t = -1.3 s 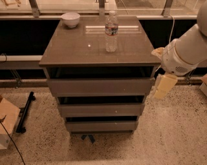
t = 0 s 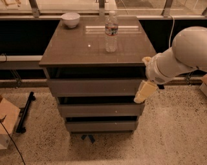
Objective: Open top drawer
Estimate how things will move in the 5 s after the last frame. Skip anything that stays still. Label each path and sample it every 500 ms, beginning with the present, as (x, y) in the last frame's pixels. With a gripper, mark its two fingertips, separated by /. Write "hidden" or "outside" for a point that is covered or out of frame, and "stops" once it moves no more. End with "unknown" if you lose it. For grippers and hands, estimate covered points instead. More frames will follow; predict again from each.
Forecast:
grey top drawer: (100, 82) (100, 82) (100, 82) (100, 82) (100, 82) (100, 82) (100, 83) (101, 84) (101, 87) stops
robot gripper with yellow fingers: (137, 101)/(143, 60) (133, 101)/(140, 63) (129, 102)/(138, 67) (124, 101)/(134, 69) (120, 99)/(131, 68) (116, 99)/(128, 69) (118, 99)/(127, 74) (120, 98)/(126, 80) (122, 97)/(124, 85) (122, 97)/(124, 87) (122, 97)/(123, 87)

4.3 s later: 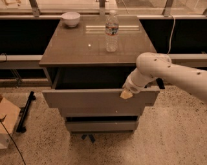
grey top drawer: (101, 88) (101, 88) (101, 88) (101, 89) (101, 90) (101, 91) stops
robot gripper with yellow fingers: (122, 97)/(124, 86) (122, 97)/(123, 87) (124, 105)/(127, 88) (128, 116)/(132, 90) (131, 118)/(135, 93) (133, 114)/(136, 96) (134, 110)/(136, 98) (135, 110)/(137, 99) (135, 110)/(137, 99) (135, 110)/(136, 99) (133, 114)/(135, 96)

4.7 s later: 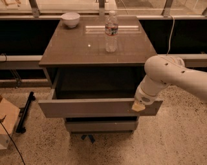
grey top drawer: (101, 92) (101, 92) (101, 92) (101, 92) (101, 92) (101, 92) (101, 92) (101, 93) (101, 96) (101, 98) (101, 99)
robot gripper with yellow fingers: (134, 110)/(136, 99) (132, 116)/(134, 94) (130, 121)/(133, 89) (127, 118)/(129, 85) (125, 116)/(126, 82) (125, 117)/(126, 85) (126, 117)/(127, 92) (129, 115)/(130, 99) (131, 117)/(132, 103) (133, 121)/(134, 107) (133, 124)/(134, 109)

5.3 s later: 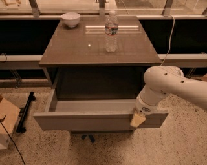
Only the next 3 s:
grey top drawer: (101, 99) (101, 99) (101, 100) (101, 102) (101, 103) stops
robot gripper with yellow fingers: (134, 126)/(135, 109) (137, 137)/(140, 109) (140, 138)/(143, 112) (141, 133)/(143, 117) (143, 134)/(143, 121) stops

